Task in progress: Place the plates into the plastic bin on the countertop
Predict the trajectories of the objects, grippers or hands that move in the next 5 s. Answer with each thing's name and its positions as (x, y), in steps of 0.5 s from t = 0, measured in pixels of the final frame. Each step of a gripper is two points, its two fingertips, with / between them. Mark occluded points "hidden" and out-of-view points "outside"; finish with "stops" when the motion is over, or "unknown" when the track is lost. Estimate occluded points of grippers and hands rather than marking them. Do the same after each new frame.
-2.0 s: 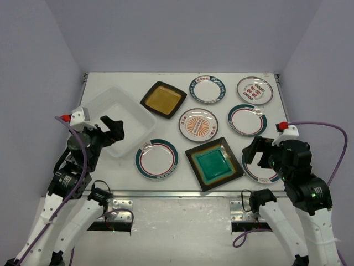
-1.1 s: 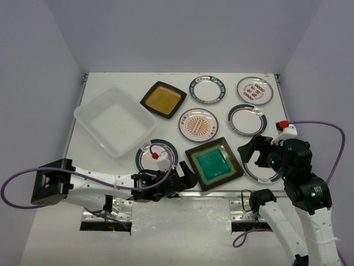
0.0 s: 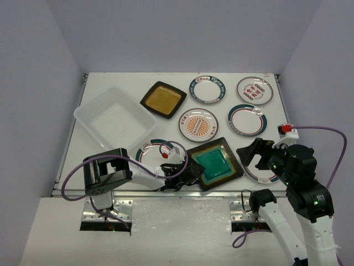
green square plate: (214, 164) (212, 165) (210, 168) (205, 165) (181, 139) (112, 120) (117, 126) (115, 122) (120, 124) stops
robot's left gripper: (197, 173)/(204, 168) (198, 170)/(199, 170) (194, 170)/(194, 170) (192, 168)/(192, 168) (163, 134)/(163, 134) (103, 127)/(103, 127) (105, 130)/(105, 130) (104, 125)/(104, 125) (98, 128)/(107, 115) (92, 113)/(106, 101) (99, 126)/(116, 121)
robot's right gripper: (238, 149)/(257, 151) (239, 149)/(257, 150) (239, 150)/(258, 150) (240, 149)/(259, 150) (240, 148)/(259, 150) (238, 148)/(256, 149) (233, 150)/(251, 150) (232, 150)/(249, 150) (229, 152)/(246, 151) (210, 140)/(223, 144) (185, 98)/(196, 106)

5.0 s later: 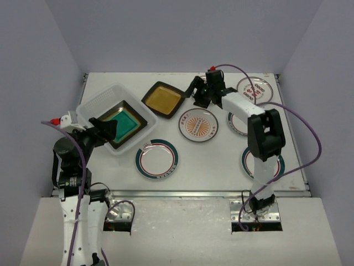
yellow square plate: (164, 100) (164, 100) (164, 100) (163, 99) (166, 97) (169, 92) (170, 88) (171, 76) (158, 87) (136, 114) (128, 120)
robot's left gripper: (100, 126)/(116, 121) (101, 127)/(118, 122) (102, 127)/(118, 122) (102, 127)/(118, 122) (103, 127)/(119, 122) (103, 127)/(119, 122) (103, 127)/(119, 122) (102, 127)/(118, 122) (92, 130)/(109, 122) (80, 134)/(96, 122) (77, 136)/(93, 122)
robot's right gripper: (183, 96)/(194, 103) (179, 95)/(188, 100) (178, 97)/(182, 101) (179, 98)/(179, 99) (180, 94)/(180, 94) (186, 91)/(186, 91) (186, 88)/(186, 88) (188, 76)/(188, 76) (176, 83)/(176, 83) (149, 114)/(149, 114) (141, 116)/(141, 116)

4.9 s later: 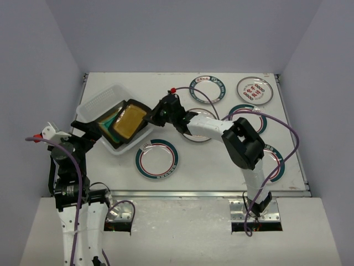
yellow square plate: (130, 121) (121, 119) (122, 121) stops
round plate with teal and red rim: (157, 159) (157, 159) (157, 159) (157, 159) (157, 159) (157, 159) (158, 159) (172, 153) (175, 149) (173, 146) (128, 113)
robot's left gripper: (78, 136)/(94, 122) (77, 136)/(93, 122) (77, 136)/(93, 122) (77, 136)/(93, 123) (89, 130)/(106, 121) (105, 127)/(122, 123) (110, 127)/(126, 124) (128, 130)/(142, 132) (149, 146)/(157, 146) (155, 142)/(155, 142) (125, 114)/(125, 114)
robot's right gripper: (144, 117)/(144, 117) (135, 114)/(136, 114) (128, 112)/(139, 121) (119, 107)/(134, 117) (150, 114)/(166, 112) (180, 166)/(191, 167) (175, 161)/(176, 161) (188, 163)/(188, 163) (194, 150)/(194, 150) (193, 147)/(193, 148) (201, 137)/(207, 144)

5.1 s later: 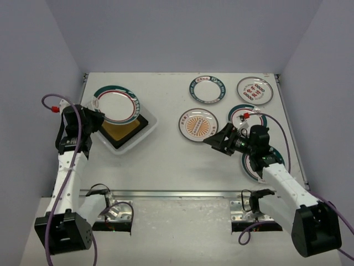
round plate with teal and red rim: (116, 105) (115, 122) (118, 122) (121, 122) stops
round plate with orange sunburst: (198, 125) (198, 125) (198, 125) (198, 125) (197, 124) (186, 127) (176, 132) (143, 121) (111, 111) (118, 122) (122, 123)
robot's left gripper: (104, 114)/(104, 114) (100, 128)/(105, 122) (103, 133)/(114, 119) (108, 137)/(120, 124) (114, 124)/(126, 118) (144, 134)/(156, 132) (152, 132)/(159, 131) (139, 123)/(139, 123) (99, 118)/(99, 118) (113, 130)/(124, 118) (102, 132)/(117, 119)
robot's right gripper: (204, 140)/(211, 146) (210, 147)/(221, 152) (211, 146)/(223, 155) (207, 138)/(217, 149) (210, 134)/(210, 134) (205, 131)/(205, 131) (194, 135)/(194, 135) (194, 129)/(201, 134) (207, 141)/(216, 145) (217, 143)/(229, 142) (218, 143)/(232, 145)

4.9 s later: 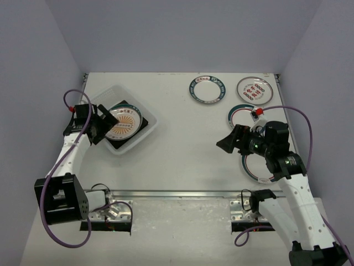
round plate with lettered teal rim: (207, 90) (207, 90) (207, 90) (207, 90) (207, 90) (207, 90) (205, 92) (185, 109) (169, 121) (149, 119) (111, 114)
robot's left gripper: (105, 135)/(118, 122) (116, 125)/(131, 122) (122, 129)/(137, 129) (125, 131)/(140, 131) (123, 130)/(138, 130) (120, 130)/(135, 129) (117, 130)/(134, 129) (135, 128)/(146, 126) (142, 128)/(148, 127) (133, 120)/(133, 120) (100, 125)/(100, 125)
robot's right gripper: (218, 143)/(232, 144) (230, 140)/(246, 148) (231, 142)/(244, 154) (205, 124)/(213, 137) (199, 102)/(203, 117) (206, 98)/(206, 104) (207, 105)/(207, 105) (198, 118)/(198, 118) (183, 129)/(183, 129) (177, 126)/(184, 128) (199, 134)/(209, 137)

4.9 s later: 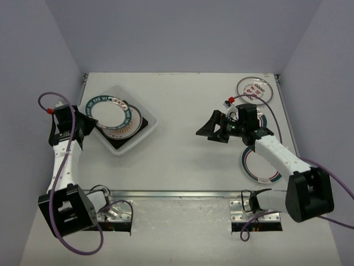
round plate with lettered teal rim: (108, 112) (122, 120) hidden hidden hidden (121, 121) stops
round plate with teal and red rim: (247, 120) (247, 120) (247, 120) (247, 120) (248, 119) (248, 119) (213, 95) (158, 91) (116, 119) (120, 119) (121, 120)
robot's left gripper: (97, 121)/(97, 121) (103, 130)/(114, 117) (96, 129)/(110, 117) (173, 126)/(187, 124) (216, 134)/(227, 127) (232, 123)/(235, 120) (221, 128)/(221, 128) (130, 77)/(130, 77) (104, 127)/(104, 127) (108, 132)/(119, 120) (106, 132)/(120, 121)
robot's right gripper: (197, 133)/(207, 138) (204, 136)/(216, 137) (214, 135)/(231, 138) (230, 136)/(246, 136) (235, 159)/(250, 156) (234, 172)/(246, 166) (234, 174)/(246, 167) (225, 167)/(236, 164) (221, 163)/(233, 161) (219, 161)/(231, 160) (215, 149)/(230, 151)

